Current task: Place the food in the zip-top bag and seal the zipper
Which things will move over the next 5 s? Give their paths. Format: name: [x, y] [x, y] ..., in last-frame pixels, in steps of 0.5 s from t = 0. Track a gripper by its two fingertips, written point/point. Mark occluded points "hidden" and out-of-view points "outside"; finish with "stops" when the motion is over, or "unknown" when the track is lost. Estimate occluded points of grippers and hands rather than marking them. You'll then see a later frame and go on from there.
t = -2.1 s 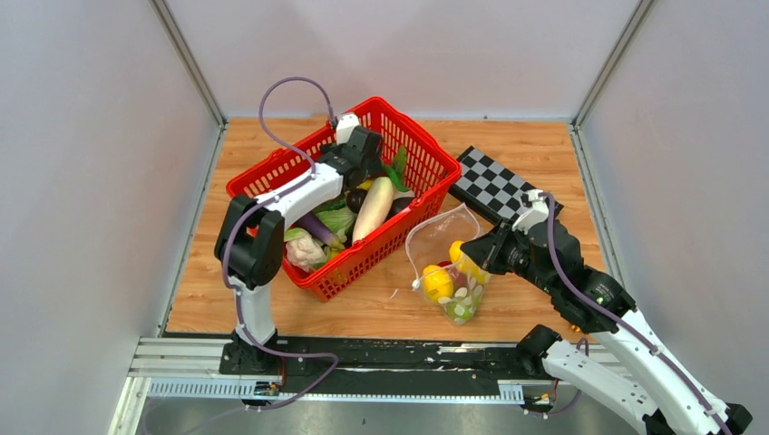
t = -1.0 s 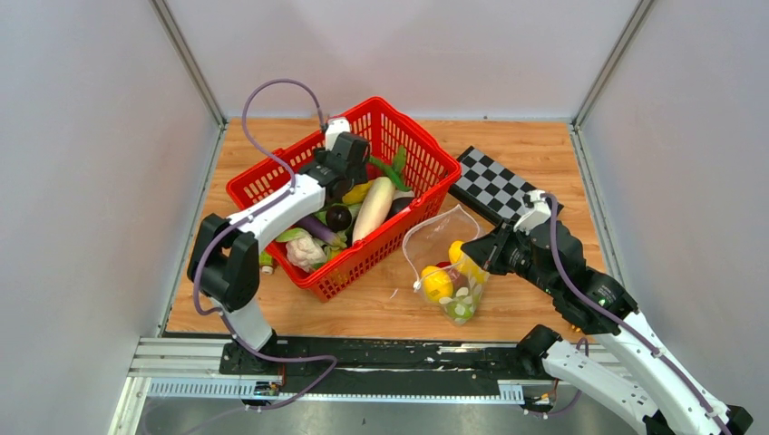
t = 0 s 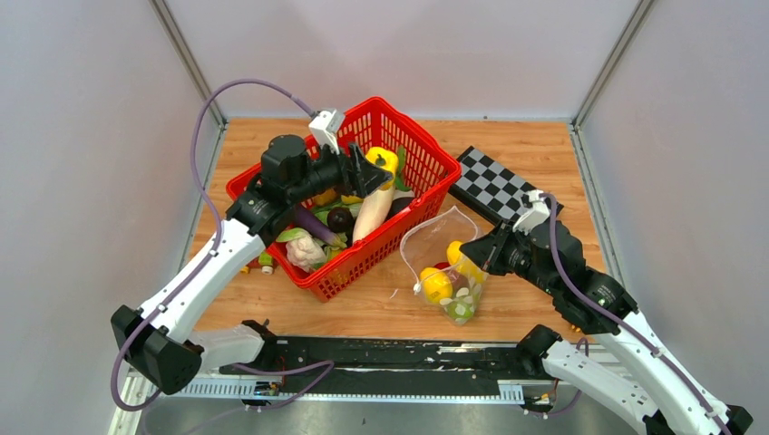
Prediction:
yellow bell pepper: [381, 163] [409, 207] [440, 239] [445, 249] stops
robot's left gripper: [371, 168]/[390, 174] [404, 209]/[415, 220] [433, 239]/[443, 250] [442, 245]/[455, 256] [443, 234]/[461, 250] [403, 209]/[430, 229] [319, 216]/[355, 224] [296, 240]/[331, 246] [298, 253]/[329, 260] [306, 265]/[325, 271] [310, 267]/[323, 272]

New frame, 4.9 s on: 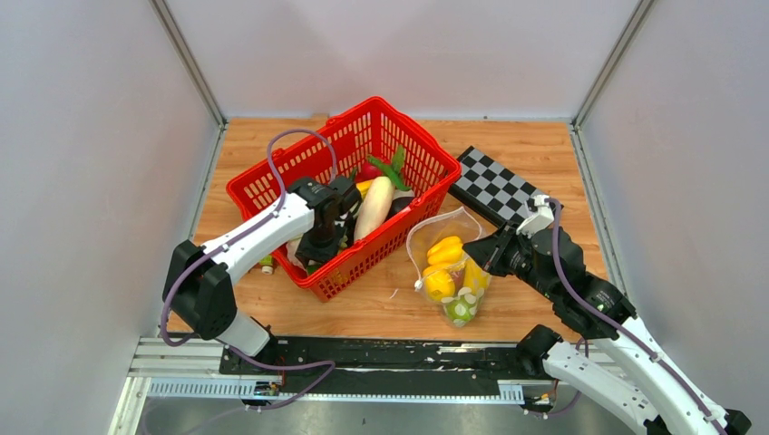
watermelon slice: hidden hidden [329, 242] [336, 223] [358, 212] [406, 226] [429, 247] [444, 252] [447, 264] [446, 274] [448, 274]
robot's left gripper: [309, 267]/[323, 272] [311, 261]/[325, 266] [314, 239]/[329, 243] [311, 211]/[327, 214] [338, 195]/[351, 197] [392, 212]/[403, 218] [418, 230]/[428, 237] [438, 234]/[448, 240] [446, 244]/[458, 251] [436, 251]/[454, 264] [413, 221]/[438, 239]

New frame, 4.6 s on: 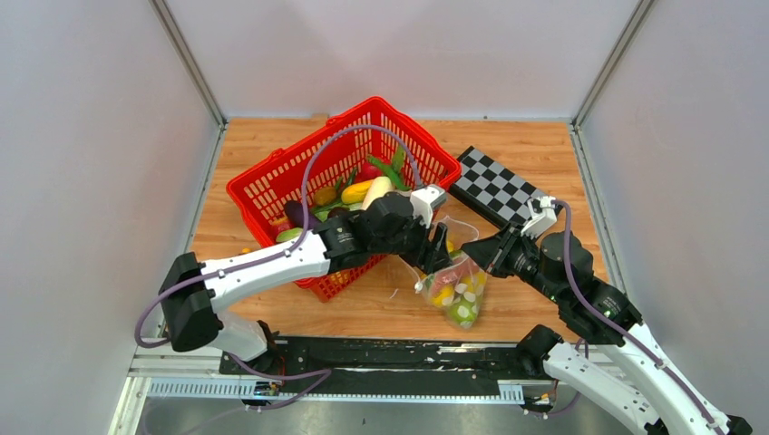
dark purple round fruit: [340, 219] [340, 219] [340, 219] [340, 221] [340, 223] [340, 226] [335, 220] [338, 212] [363, 209] [395, 223] [425, 243]
robot's left gripper: [434, 250]/[452, 263] [404, 216]/[433, 235] [314, 185]/[352, 184] [318, 209]/[352, 205] [317, 215]/[349, 208] [330, 218]/[348, 214] [325, 213]/[345, 209] [326, 196]/[346, 191] [358, 187]/[374, 185] [410, 207]/[424, 209] [440, 233]/[455, 238]

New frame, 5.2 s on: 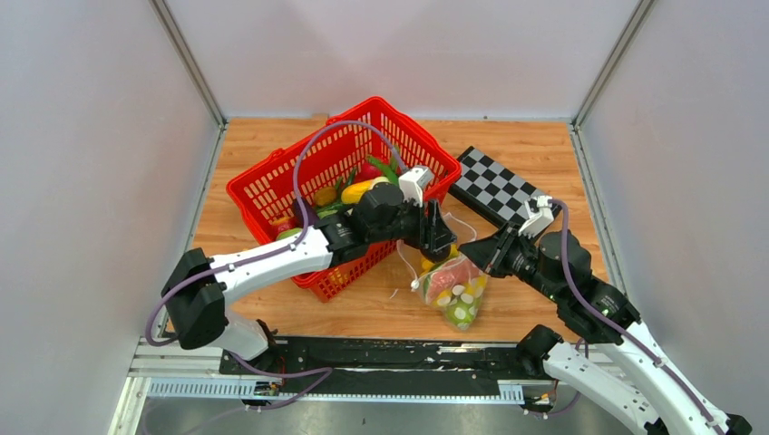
red plastic basket: [344, 196] [344, 196] [344, 196] [344, 196] [332, 185] [314, 167] stops
clear zip-top bag: [446, 270] [447, 272] [452, 273] [453, 273] [452, 273] [447, 274] [435, 276] [420, 270] [406, 254] [399, 248] [399, 248]
yellow bell pepper: [440, 256] [444, 251] [448, 251] [449, 251] [449, 252] [445, 254] [432, 256] [416, 254] [398, 244] [383, 246] [383, 246]
watermelon slice: [449, 276] [451, 275] [453, 276] [453, 276] [454, 277] [450, 279] [438, 283] [428, 280] [417, 264] [412, 251] [412, 251]
dark purple round fruit: [436, 250] [418, 252] [424, 252] [424, 254] [424, 254] [418, 256] [404, 264] [394, 267] [395, 265] stops
robot's left gripper: [441, 232]/[456, 238] [430, 214]/[457, 228] [403, 232]/[425, 246] [401, 241]/[426, 256] [382, 232]/[411, 244] [381, 220]/[407, 232] [393, 232]/[409, 245] [402, 242]/[402, 242] [390, 230]/[390, 230] stops
robot's right gripper: [461, 246]/[462, 246] [459, 247]/[461, 248] [464, 248]/[465, 248] [464, 247]/[465, 247] [464, 247]/[465, 248] [458, 249]/[460, 249] [443, 253]/[444, 252] [436, 255]/[437, 254] [432, 254]/[448, 241] [443, 269]/[460, 248] [436, 281]/[451, 258]

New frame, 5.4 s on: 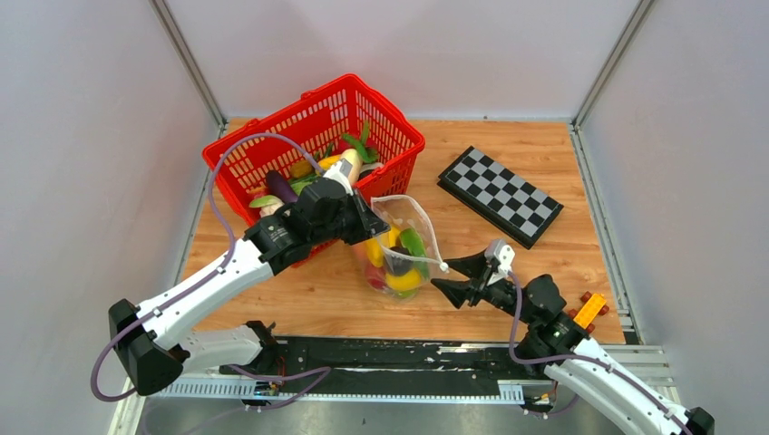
clear zip-top bag: [399, 248] [399, 248] [399, 248] [406, 253] [413, 265] [410, 290] stops
yellow bell pepper: [383, 246] [383, 246] [383, 246] [387, 250] [397, 256] [392, 286] [390, 298] stops
watermelon slice: [412, 251] [412, 251] [412, 249] [419, 256] [424, 266] [412, 286] [408, 287] stops
dark purple round fruit: [399, 261] [399, 261] [399, 261] [403, 263] [406, 274] [391, 289] [380, 278] [378, 262] stops
robot's left gripper: [389, 226]/[389, 226] [389, 225]/[389, 225] [389, 225]/[389, 225] [374, 225]/[394, 220] [375, 200]/[401, 213] [402, 210]/[416, 235] [408, 218]/[417, 247] [424, 229]/[433, 258] [433, 242]/[436, 259] [436, 248]/[437, 268] [436, 254]/[436, 268]
robot's right gripper: [431, 279]/[442, 262] [429, 273]/[436, 261] [432, 268]/[433, 267] [437, 267]/[438, 265] [435, 273]/[436, 271] [419, 279]/[419, 277] [417, 272]/[417, 271] [426, 264]/[426, 262] stops

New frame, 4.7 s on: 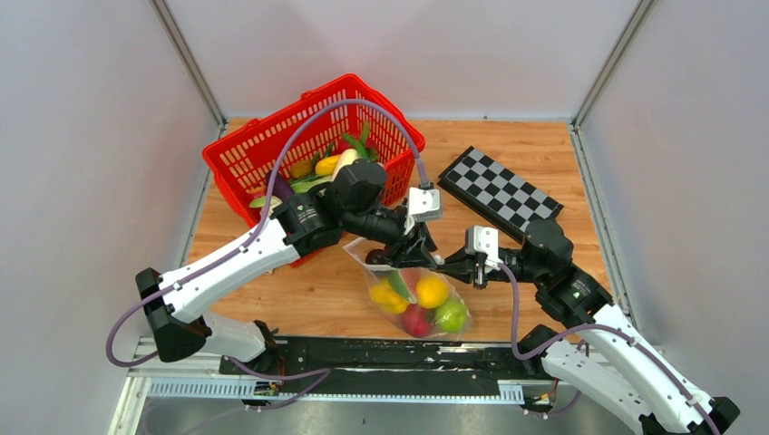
dark purple round fruit: [377, 260] [378, 261] [372, 270] [370, 274] [371, 272] [366, 271] [366, 272] [369, 274] [370, 278] [371, 280] [364, 279]
robot's left gripper: [437, 252]/[437, 267] [437, 257]/[436, 270] [437, 261]/[437, 266] [435, 263]/[435, 264] [427, 261]/[427, 262] [416, 260]/[416, 261] [420, 262]/[420, 263] [420, 263]/[421, 264] [413, 262]/[413, 263] [400, 257]/[400, 258] [397, 258]/[397, 258]
robot's right gripper: [430, 267]/[430, 265] [429, 267]/[430, 266] [429, 267]/[429, 265] [432, 265]/[432, 264] [434, 263]/[435, 261] [437, 263]/[437, 261] [430, 277]/[434, 244] [426, 261]/[426, 258] [436, 255]/[437, 253] [444, 249]/[445, 247] [438, 259]/[440, 254]

